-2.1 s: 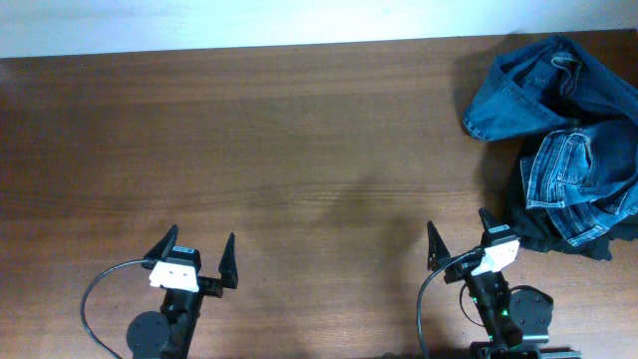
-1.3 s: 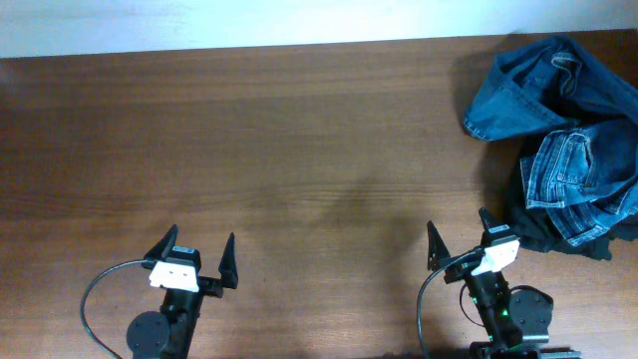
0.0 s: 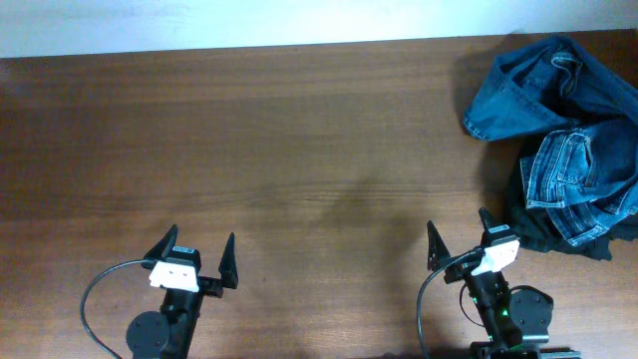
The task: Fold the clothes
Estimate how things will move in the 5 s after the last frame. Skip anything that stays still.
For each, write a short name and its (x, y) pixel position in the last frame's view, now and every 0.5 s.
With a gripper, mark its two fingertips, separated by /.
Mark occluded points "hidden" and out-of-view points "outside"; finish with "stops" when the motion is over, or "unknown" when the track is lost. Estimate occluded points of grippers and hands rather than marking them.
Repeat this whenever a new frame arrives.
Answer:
blue jeans: (570, 132) (570, 132) (570, 132) (570, 132) (570, 132) (570, 132) (570, 132) (570, 132) (565, 127) (498, 110) (376, 100)
robot's right gripper: (432, 222)/(481, 210) (432, 222)/(481, 210) (414, 234)/(459, 209) (414, 242)/(459, 204) (484, 169)/(546, 169) (495, 174)/(549, 173) (520, 171)/(567, 169) (543, 178)/(578, 181) (559, 155)/(560, 155) (485, 77)/(487, 76) (322, 60)/(329, 60)

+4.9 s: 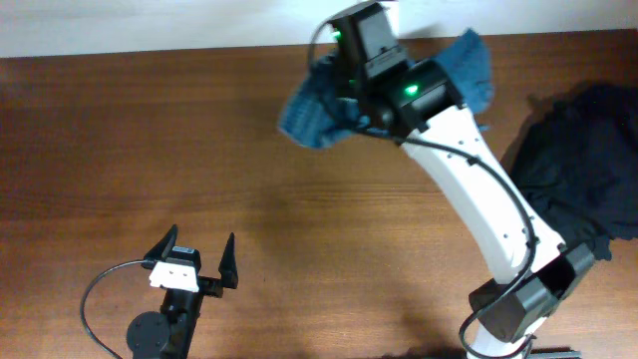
blue jeans: (389, 92) (325, 132) stops
robot's left gripper: (175, 228)/(228, 234) (175, 228)/(228, 234) (175, 228)/(228, 234) (167, 229)/(220, 232) (188, 219)/(239, 233) (212, 152)/(254, 165) (193, 146)/(227, 148) (200, 165)/(232, 167) (219, 177)/(244, 174) (232, 181)/(256, 179) (233, 178)/(257, 177)
robot's right gripper: (354, 59)/(356, 59) (250, 81)/(295, 78) (298, 75)/(353, 66) (432, 82)/(483, 93) (427, 114)/(470, 130) (422, 120)/(465, 136) stops

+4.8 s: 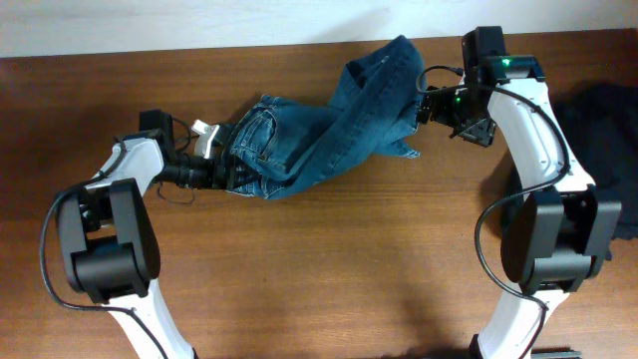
blue jeans: (327, 130) (327, 129) (327, 129) (323, 118) (303, 82) (270, 98) (237, 115) (220, 122) (227, 116) (233, 110) (283, 107)
robot's left gripper: (233, 179)/(257, 177) (232, 174)/(257, 172) (245, 173)/(245, 173) (230, 132)/(233, 132) (225, 45)/(230, 46) (204, 28)/(211, 31) (149, 4)/(159, 10) (132, 27)/(144, 33) (104, 2)/(115, 5) outside outside
robot's right gripper: (422, 120)/(465, 136) (422, 120)/(465, 136) (422, 120)/(465, 136) (422, 120)/(465, 136) (422, 120)/(465, 136) (422, 120)/(465, 136) (422, 120)/(465, 136) (417, 120)/(458, 137) (369, 111)/(386, 141) (337, 126)/(340, 152) (436, 87)/(443, 117)

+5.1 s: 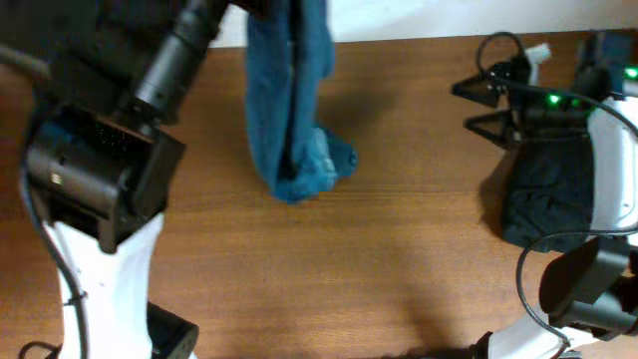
blue jeans: (293, 108) (363, 147) (374, 159) (354, 164) (297, 168) (244, 175) (239, 189) stops
robot's left gripper: outside outside outside outside outside outside/(8, 56) outside/(36, 49) (63, 125)/(107, 100) (98, 147)/(135, 121) (113, 157)/(147, 131) (110, 155)/(144, 130)
robot's right gripper: (454, 91)/(466, 123) (472, 113)/(499, 142) (468, 114)/(496, 144) (458, 115)/(486, 142) (457, 115)/(487, 141) (433, 118)/(464, 141) (428, 119)/(460, 140) (407, 130)/(440, 148) (403, 137)/(440, 152) (386, 149)/(426, 167) (321, 202)/(366, 185)

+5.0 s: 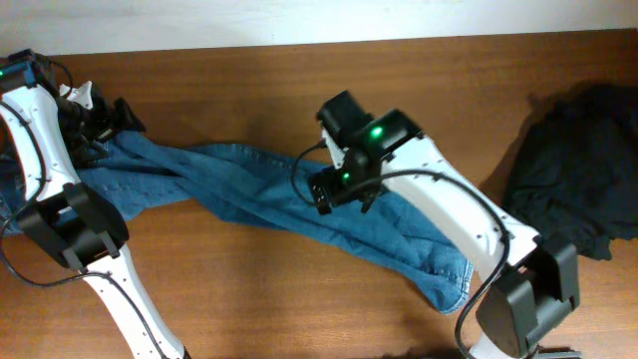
blue jeans: (239, 189) (239, 189) (239, 189) (239, 189) (239, 188) (234, 181) (227, 166) (227, 168) (227, 168) (227, 168) (223, 171)
robot's left gripper: (110, 155)/(144, 130) (108, 155)/(143, 130) (108, 155)/(143, 131) (108, 155)/(143, 130) (108, 155)/(143, 130) (108, 155)/(143, 130) (102, 155)/(139, 132) (102, 154)/(139, 131) (108, 169)/(145, 144) (116, 189)/(153, 164) (96, 205)/(138, 183)
robot's right gripper: (321, 202)/(366, 185) (281, 217)/(308, 179) (270, 233)/(293, 194) (272, 228)/(293, 194) (291, 202)/(295, 196) (306, 135)/(306, 135) (347, 91)/(381, 76) (350, 126)/(391, 106) (329, 175)/(373, 160) (316, 203)/(359, 189) (329, 198)/(374, 193)

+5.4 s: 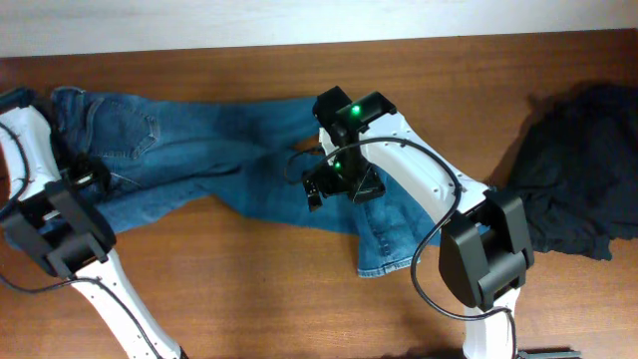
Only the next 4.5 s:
robot's left gripper: (60, 219)/(105, 196) (28, 236)/(71, 207) (43, 194)/(80, 162) (80, 160)/(118, 133) (80, 161)/(118, 135) (80, 161)/(118, 135) (79, 160)/(117, 134) (79, 159)/(117, 133) (76, 158)/(115, 133) (91, 155)/(128, 134)
robot's right gripper: (311, 208)/(355, 201) (310, 207)/(353, 200) (320, 197)/(365, 192) (339, 210)/(384, 202) (349, 240)/(388, 219) (370, 218)/(374, 216) (407, 159)/(408, 159) (446, 95)/(447, 95) (468, 100)/(513, 107) (438, 146)/(485, 155)

